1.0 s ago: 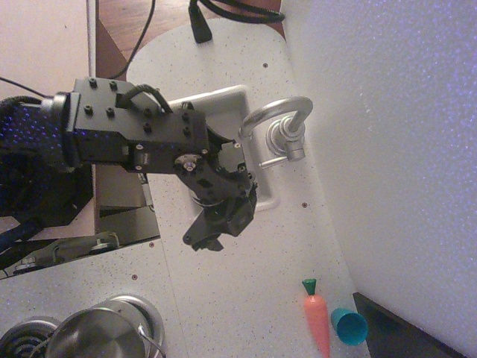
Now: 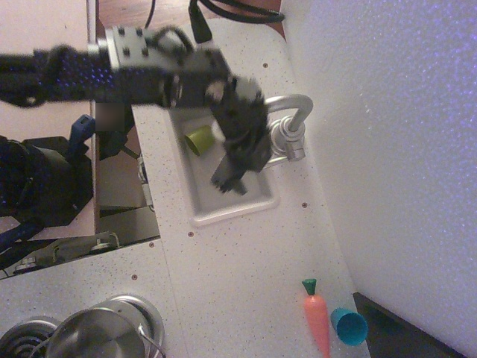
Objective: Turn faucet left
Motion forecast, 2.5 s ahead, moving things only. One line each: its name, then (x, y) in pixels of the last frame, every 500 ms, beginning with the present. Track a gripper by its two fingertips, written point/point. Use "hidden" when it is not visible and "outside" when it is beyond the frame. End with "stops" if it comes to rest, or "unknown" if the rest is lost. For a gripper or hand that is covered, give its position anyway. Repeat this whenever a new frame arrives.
silver curved faucet: (283, 128) (289, 118) (294, 113) (297, 109) stops
black robot gripper: (223, 192)/(244, 193) (234, 154)/(255, 157) outside outside outside (215, 133)/(235, 134)

